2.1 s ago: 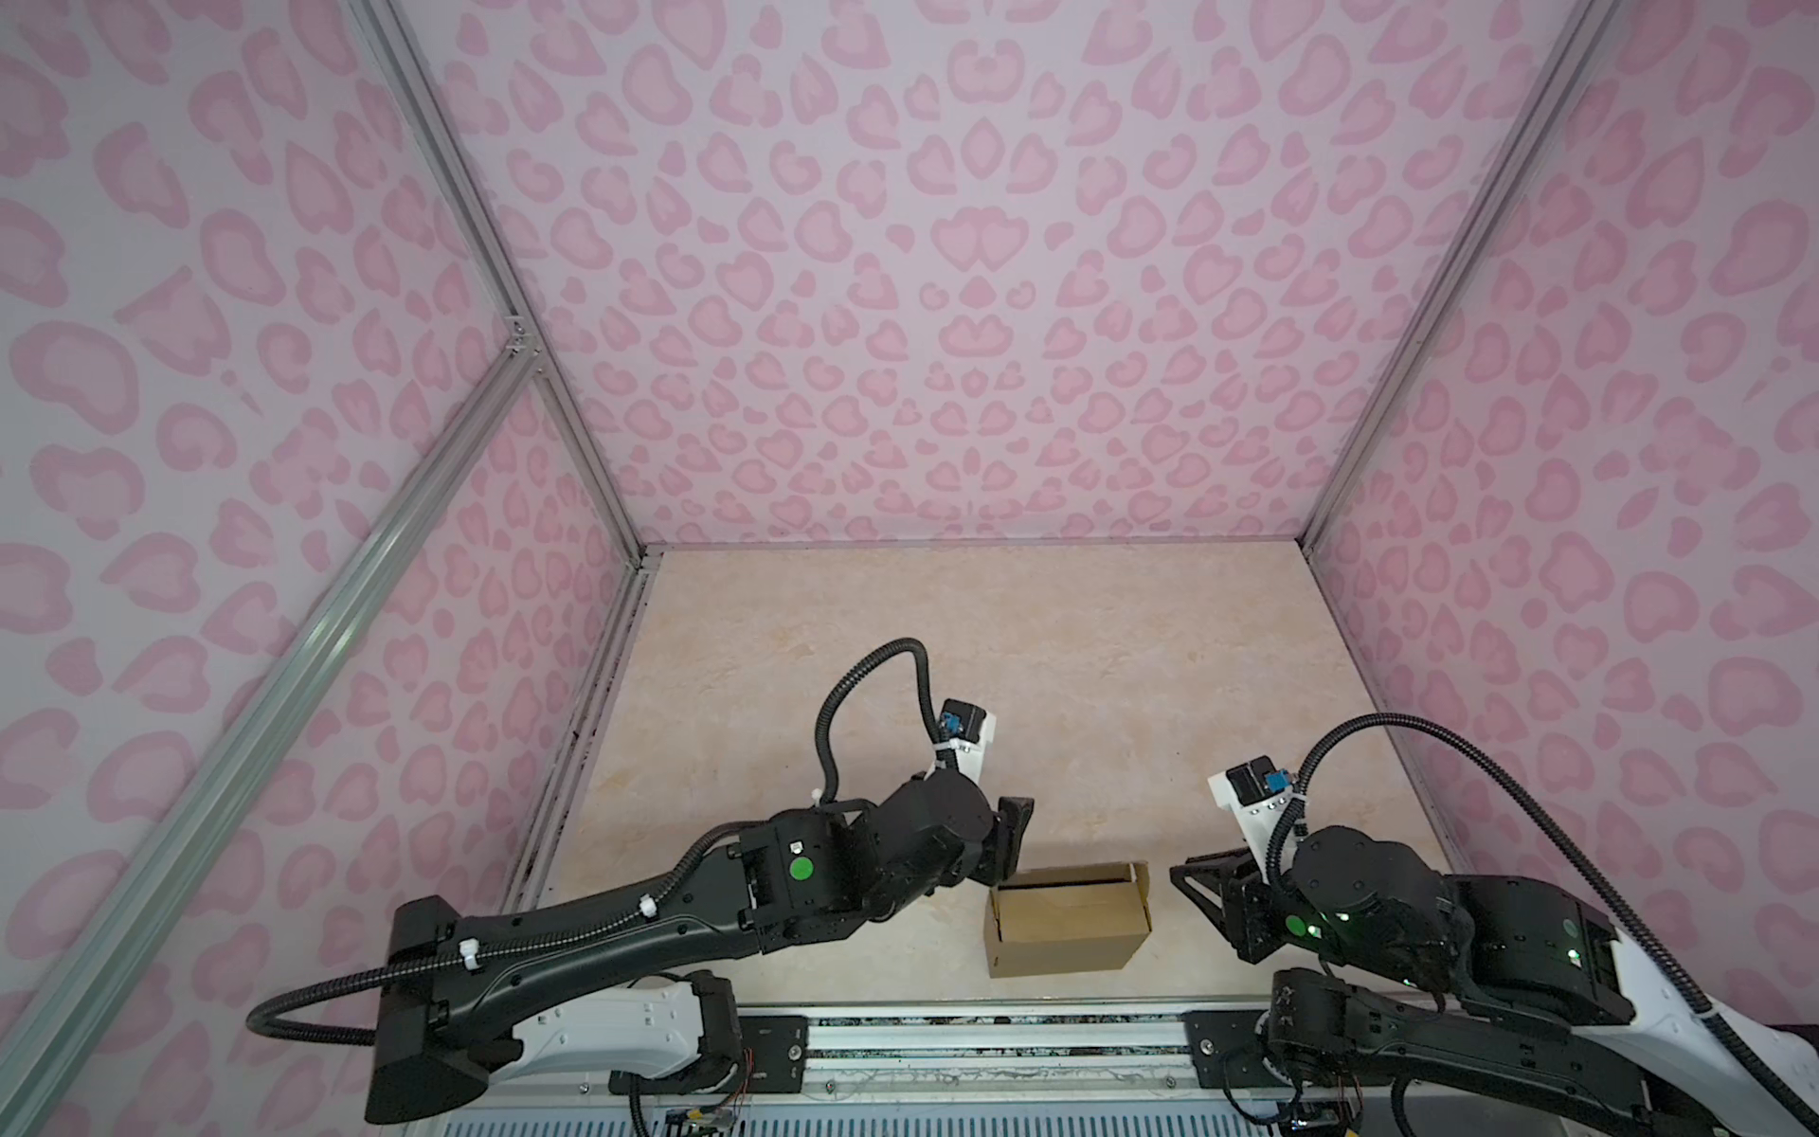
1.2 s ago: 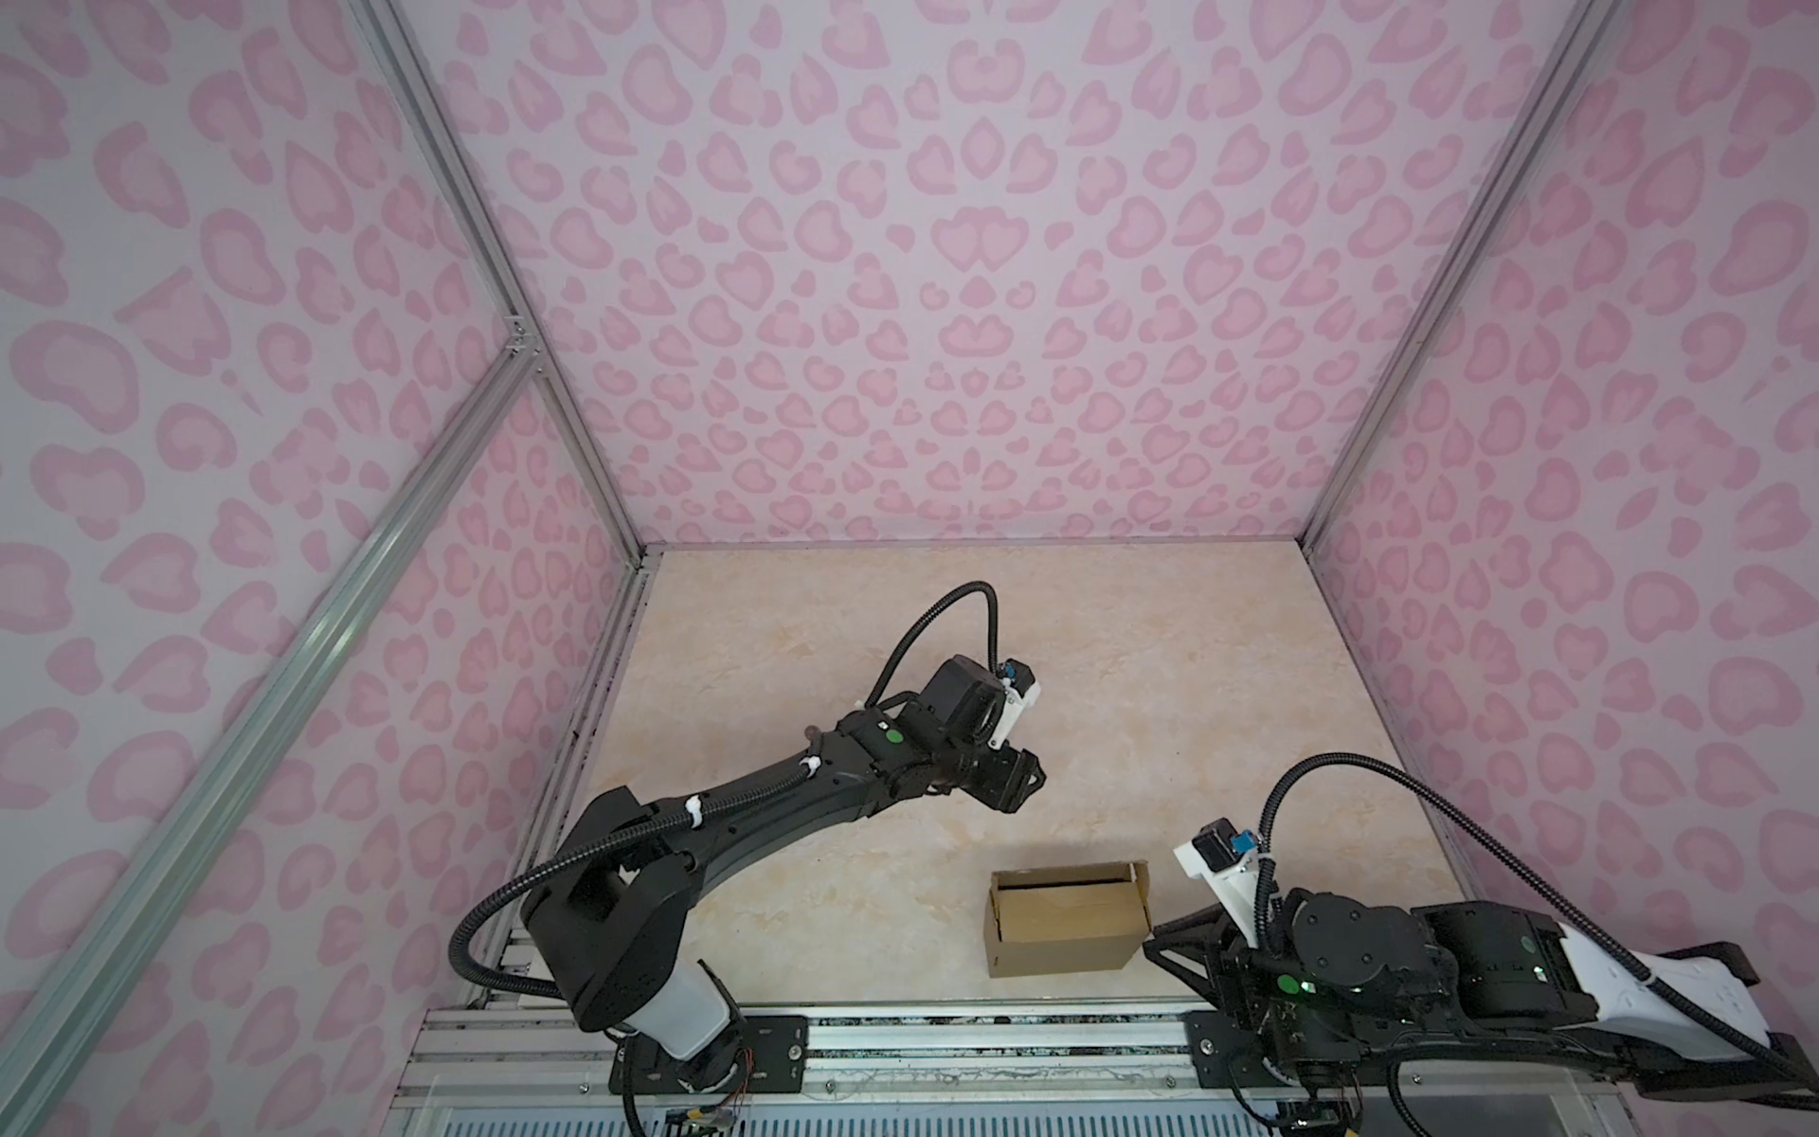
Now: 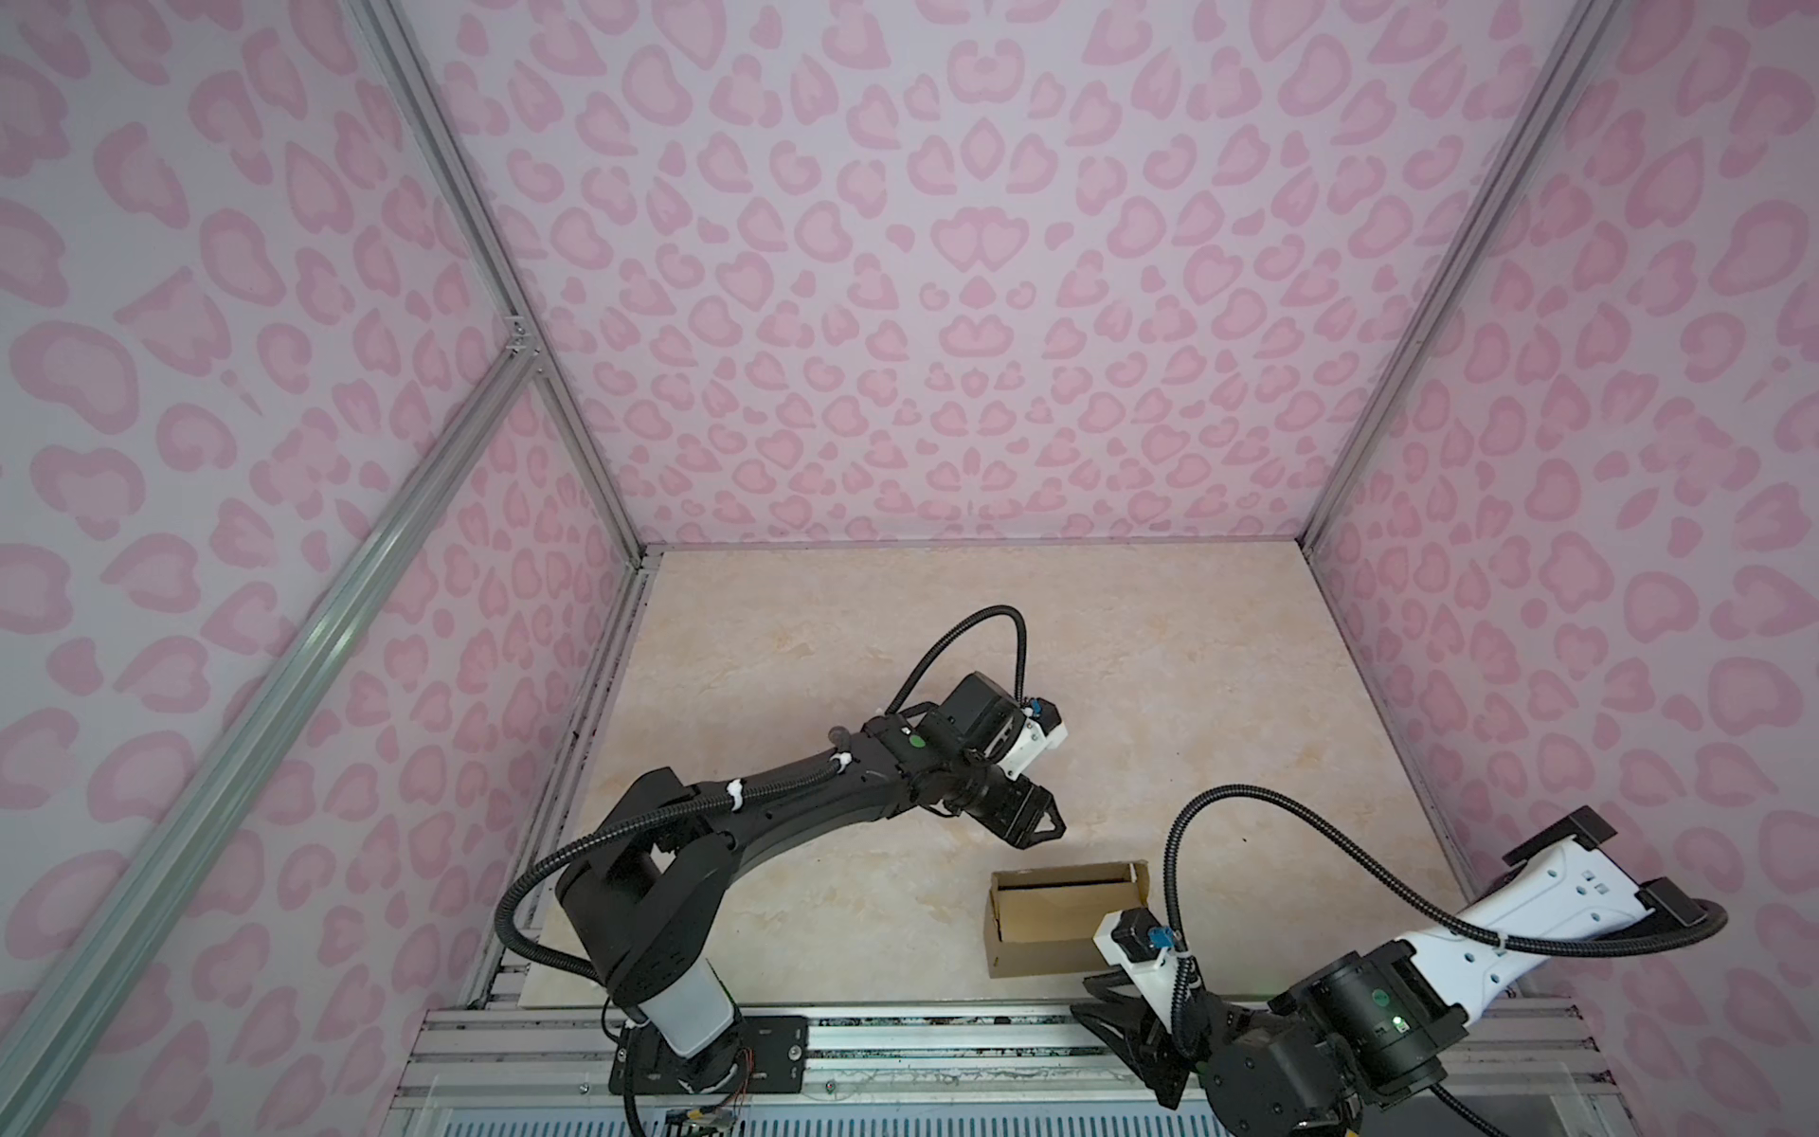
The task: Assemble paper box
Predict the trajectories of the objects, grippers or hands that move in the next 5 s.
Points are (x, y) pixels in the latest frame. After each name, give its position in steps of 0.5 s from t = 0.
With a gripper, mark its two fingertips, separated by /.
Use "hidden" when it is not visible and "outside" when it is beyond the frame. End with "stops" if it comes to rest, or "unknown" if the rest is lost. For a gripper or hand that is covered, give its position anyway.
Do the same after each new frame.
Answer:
robot's left gripper: (1032, 810)/(1063, 832) (1032, 835)/(1062, 858) (1034, 856)/(1062, 880) (1030, 870)/(1059, 893) (1033, 875)/(1062, 897) (1049, 862)/(1077, 884) (1043, 846)/(1072, 869) (1027, 807)/(1061, 832) (1021, 803)/(1054, 831) (1017, 813)/(1050, 844) (1013, 823)/(1045, 854)
robot's right gripper: (1073, 1010)/(1085, 987) (1069, 1001)/(1083, 980) (1069, 992)/(1084, 971) (1060, 980)/(1077, 960) (1048, 977)/(1067, 955) (1046, 971)/(1065, 951) (1048, 961)/(1067, 942) stops

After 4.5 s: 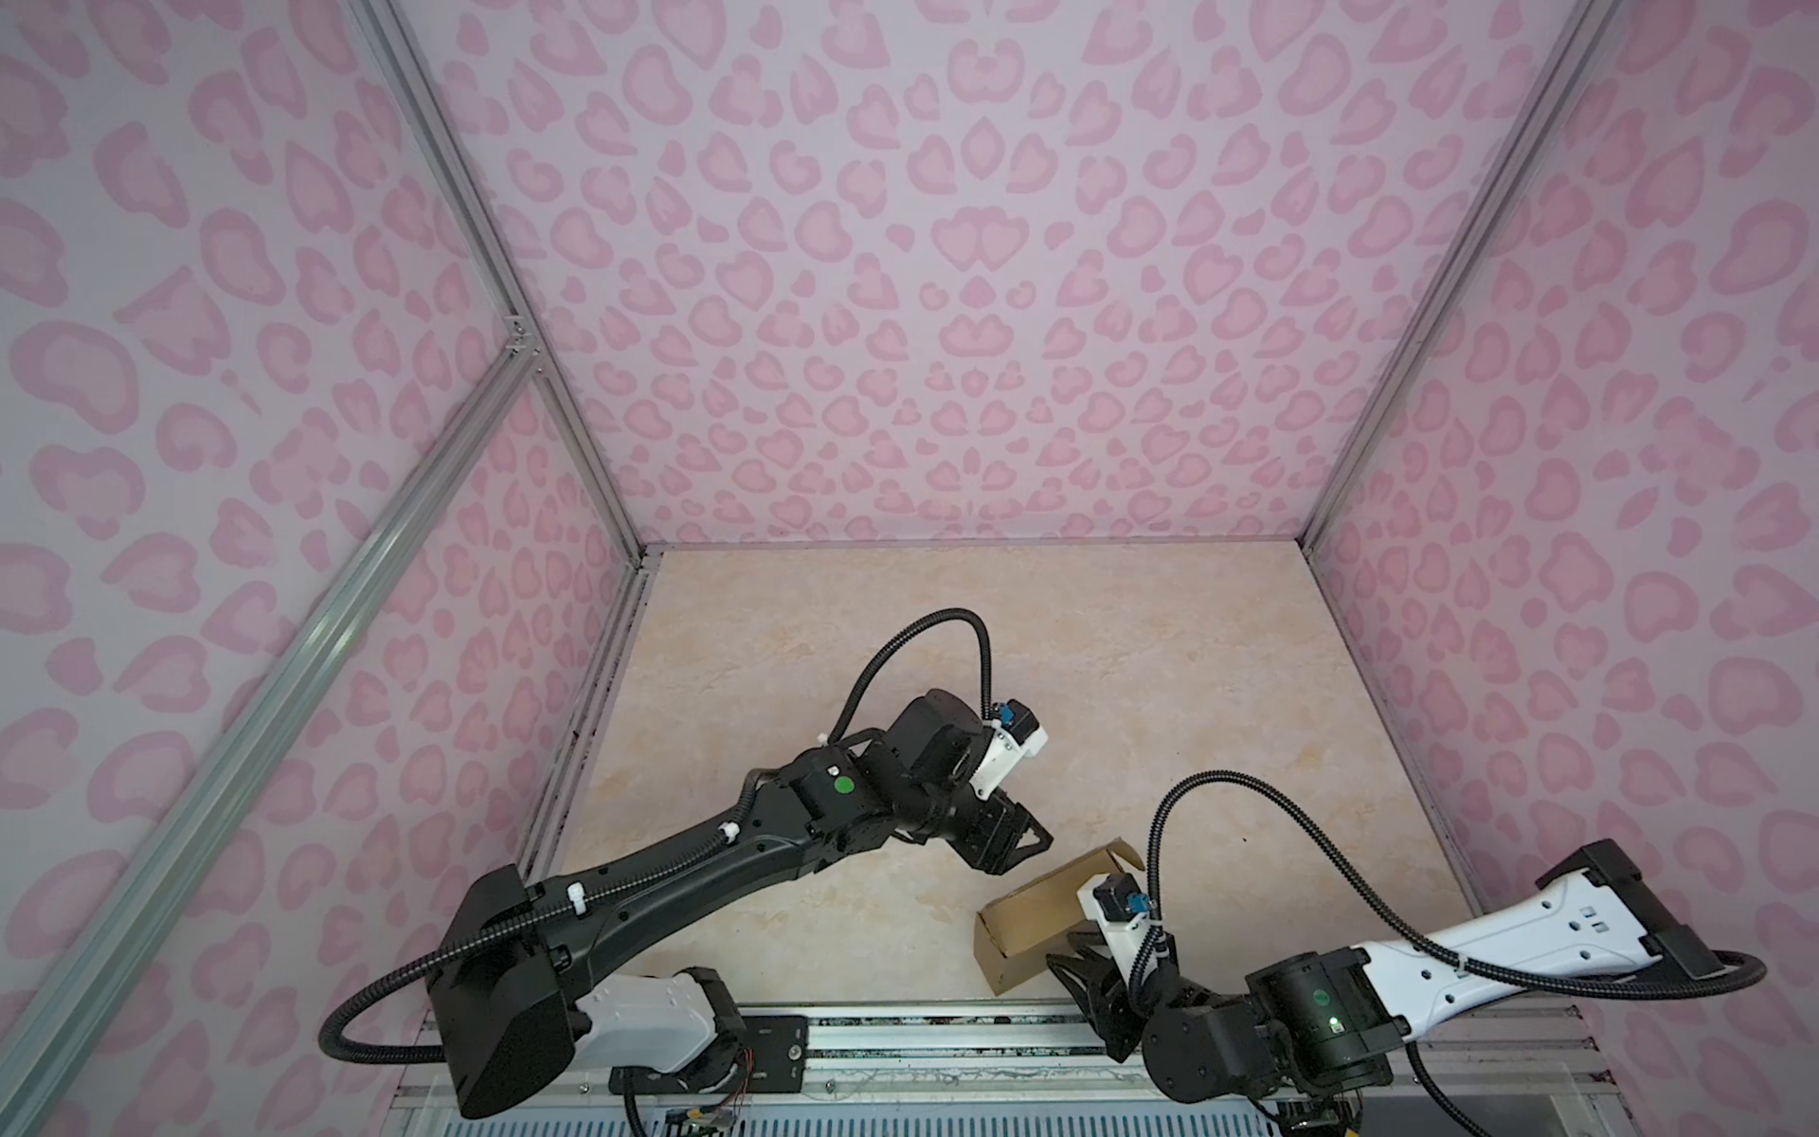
robot's left gripper: (1017, 813)/(1050, 844) (1013, 823)/(1045, 854) (1014, 845)/(1045, 878) (1013, 831)/(1046, 865) (1017, 835)/(1049, 872) (1019, 858)/(1049, 893) (1032, 817)/(1064, 856) (1012, 796)/(1047, 831) (996, 809)/(1031, 844) (953, 836)/(993, 868) (953, 856)/(995, 888)
robot's right gripper: (1049, 959)/(1068, 941) (1052, 957)/(1071, 940) (1054, 957)/(1073, 939) (1056, 956)/(1075, 938) (1058, 951)/(1077, 934) (1058, 948)/(1078, 931) (1066, 945)/(1087, 927) (1135, 900)/(1156, 884) (1151, 853)/(1183, 839) (1108, 869)/(1133, 851) (1106, 864)/(1117, 856)

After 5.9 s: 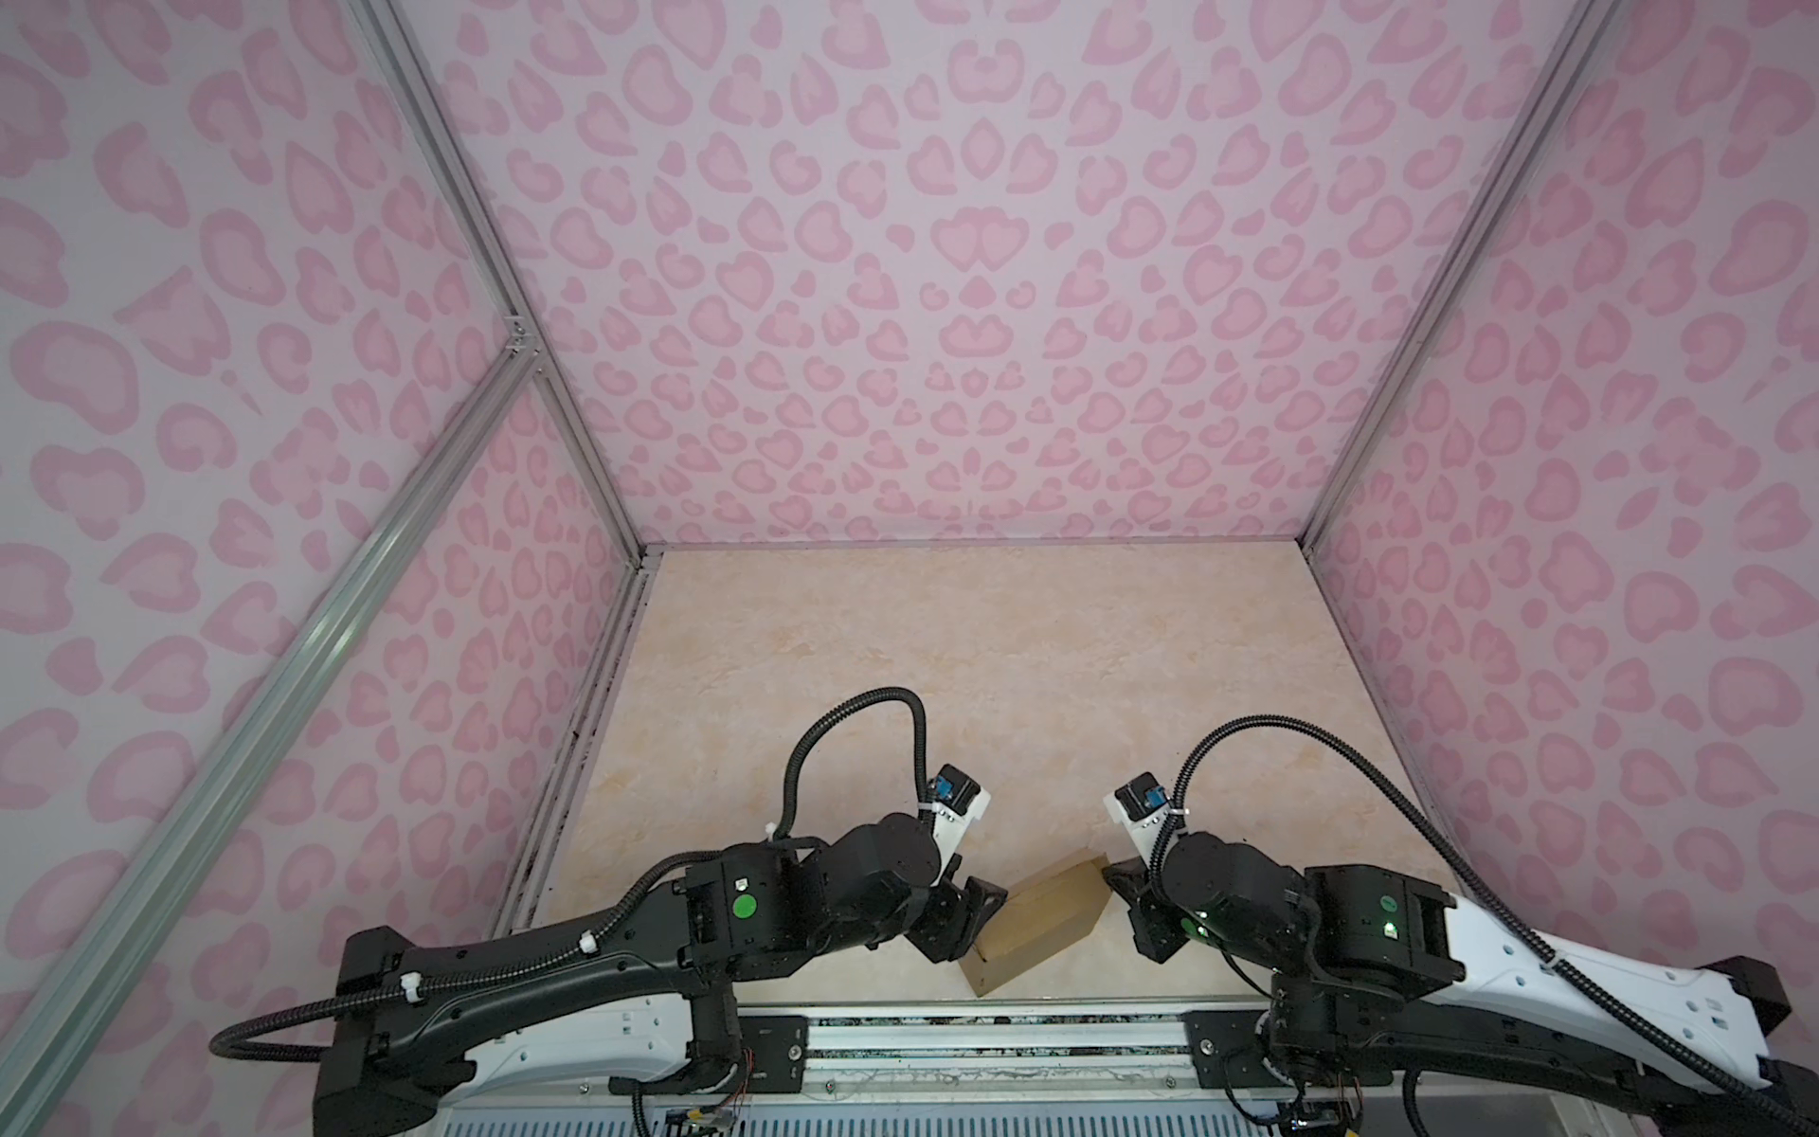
brown cardboard box: (1037, 924) (1029, 921) (1029, 922) (1029, 928) (1029, 949) (1083, 1040) (1083, 1040) (1091, 1038) (1097, 1038) (1093, 1031) (1081, 998)
robot's left gripper: (963, 863)/(1005, 897) (967, 862)/(1009, 896) (960, 855)/(1002, 887) (944, 879)/(986, 906) (937, 893)/(978, 919) (929, 892)/(972, 916) (956, 897)/(1005, 924) (964, 960)/(1013, 986) (963, 975)/(1017, 997) (952, 976)/(1006, 997) (962, 960)/(1015, 977)
robot's right gripper: (1104, 877)/(1105, 877) (1100, 885)/(1109, 879) (1088, 860)/(1102, 850) (1038, 868)/(1049, 858) (1038, 890)/(1048, 881) (1045, 868)/(1058, 858) (1093, 932)/(1108, 921) (1116, 1057)/(1131, 1043) outside/(1141, 1117) outside/(1134, 1121) (1100, 1128)/(1118, 1107)

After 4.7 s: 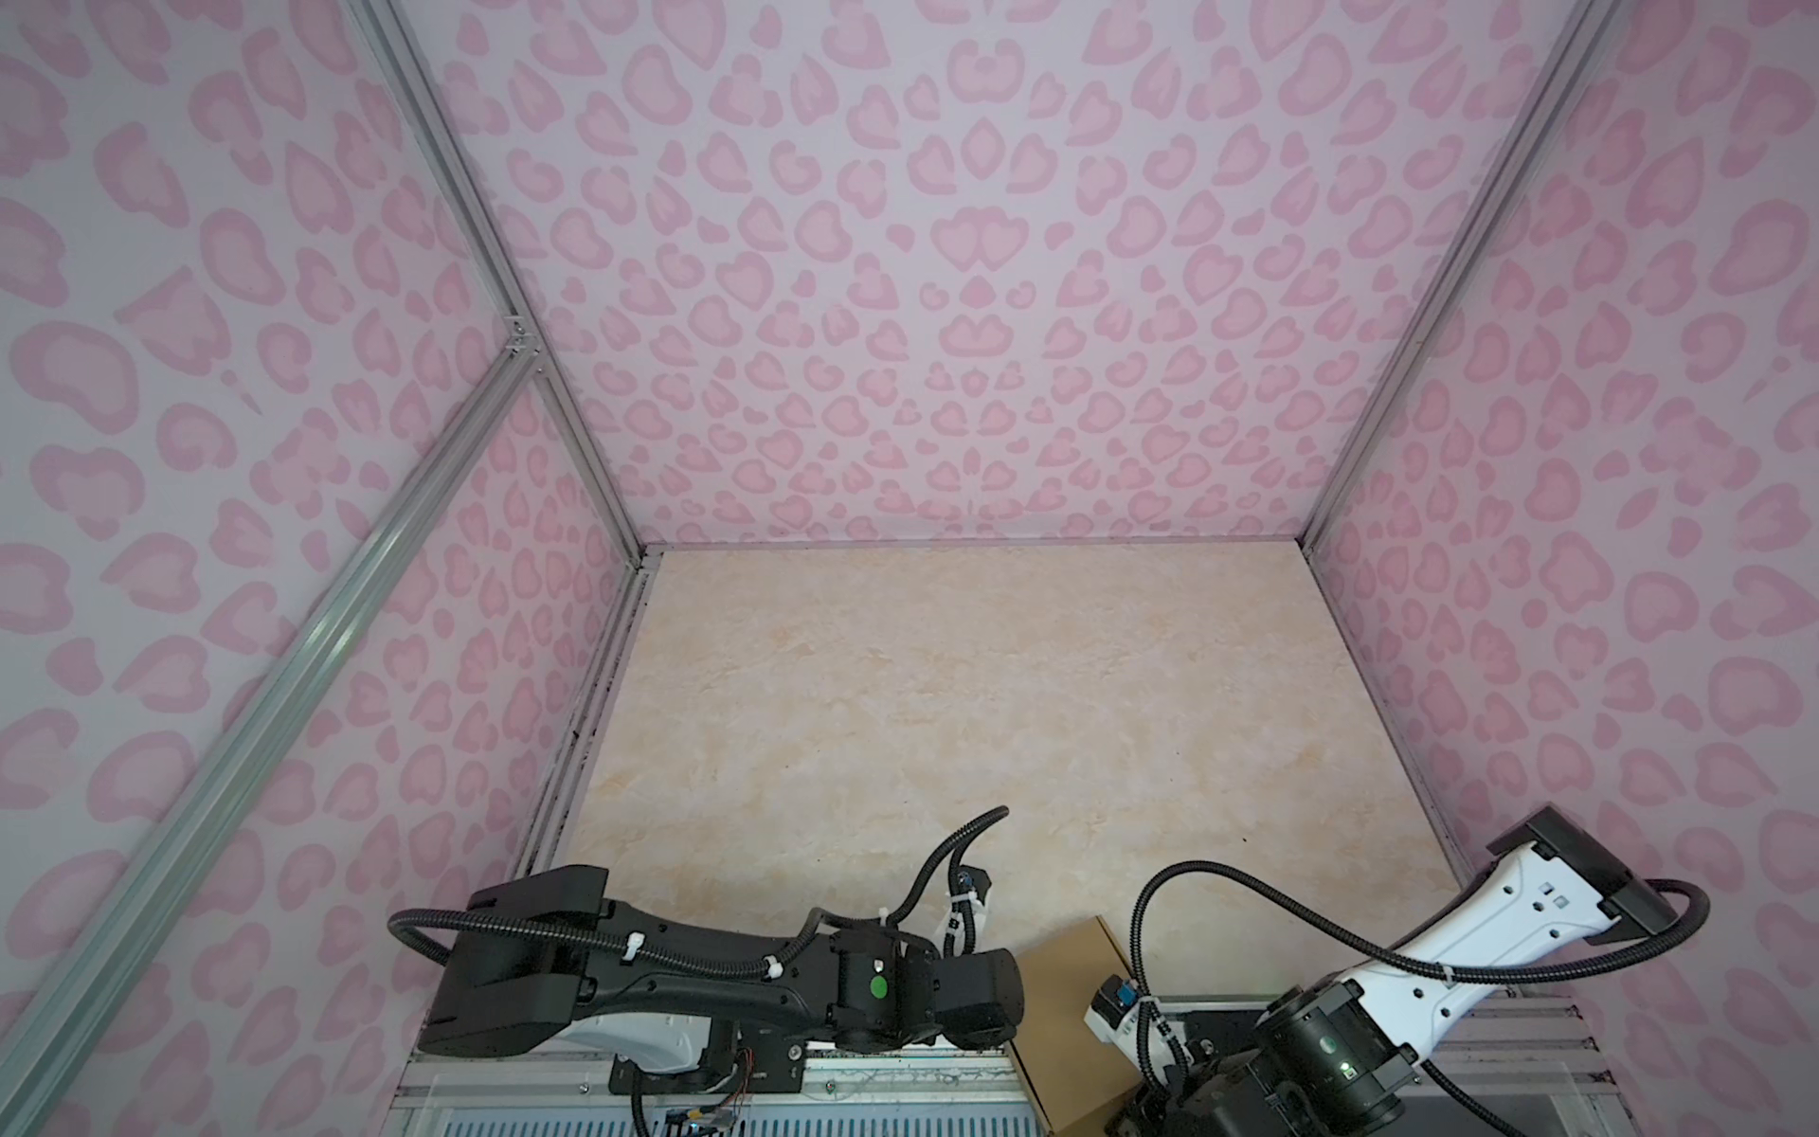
brown cardboard box: (1091, 1029) (1074, 978) (1056, 926) (1045, 888) (1042, 869) (1046, 864) (1053, 864) (1054, 860) (1053, 858) (1043, 858) (1023, 856)
robot's left gripper: (958, 973)/(1012, 993) (954, 945)/(1006, 959) (950, 898)/(1001, 908) (953, 863)/(1002, 872) (955, 855)/(1001, 863) (961, 857)/(1006, 866) (967, 858)/(1011, 867) (970, 858)/(1014, 866) (973, 859)/(1017, 868) (976, 863)/(1019, 872) (944, 850)/(993, 859)
robot's right gripper: (1109, 1132)/(1125, 1111) (1091, 1091)/(1110, 1073) (1065, 1024)/(1084, 1009) (1037, 955)/(1057, 944) (1046, 899)/(1066, 891) (1114, 902)/(1133, 901) (1120, 915)/(1128, 915) (1119, 905)/(1126, 905) (1073, 922)/(1080, 921) (1007, 935)/(1015, 932) (1000, 889)/(1010, 885)

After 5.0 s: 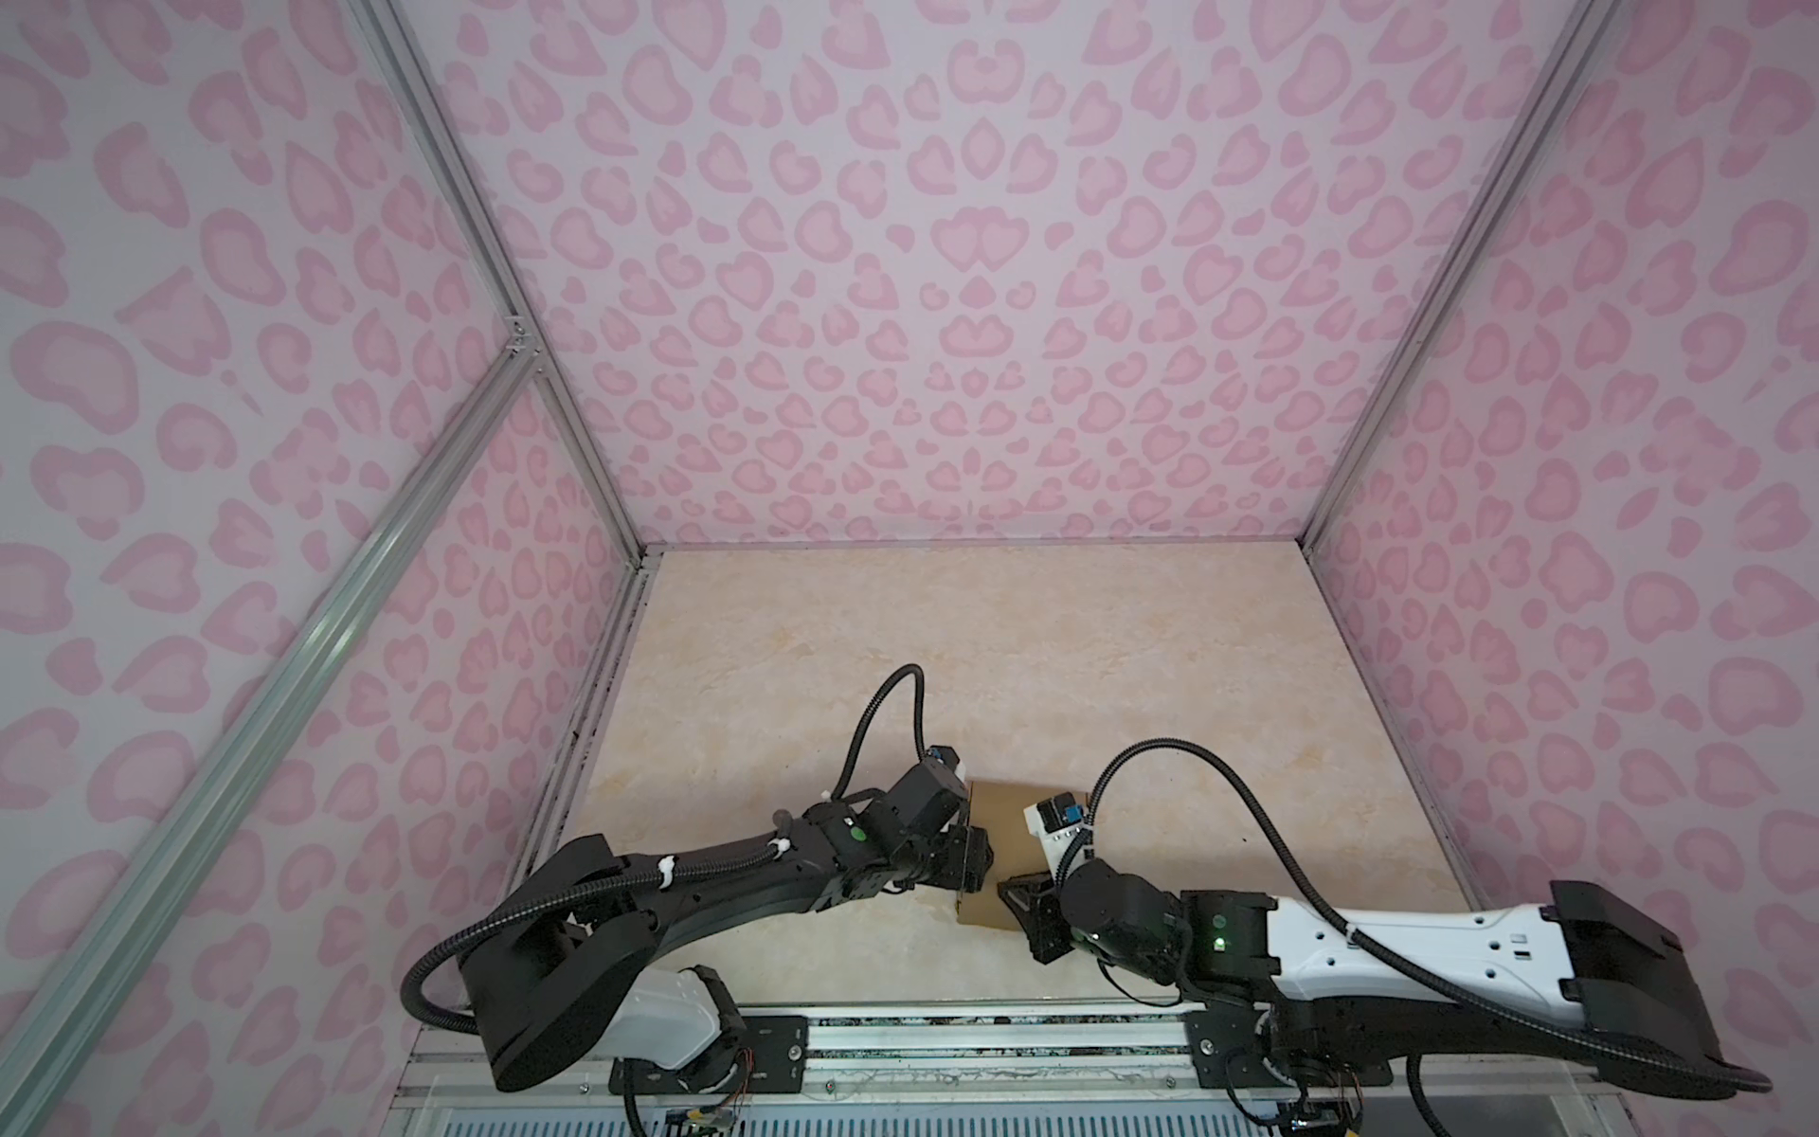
robot's left gripper: (944, 850)/(993, 859) (918, 760)/(988, 774) (747, 714)/(820, 697) (667, 738)/(735, 706) (675, 731)/(742, 705) (685, 703)/(753, 689) stops
robot's right gripper: (1000, 889)/(1010, 885) (1094, 756)/(1144, 751) (1230, 697)/(1301, 728) (1266, 704)/(1343, 736) (1249, 700)/(1323, 726) (1221, 690)/(1295, 707) stops

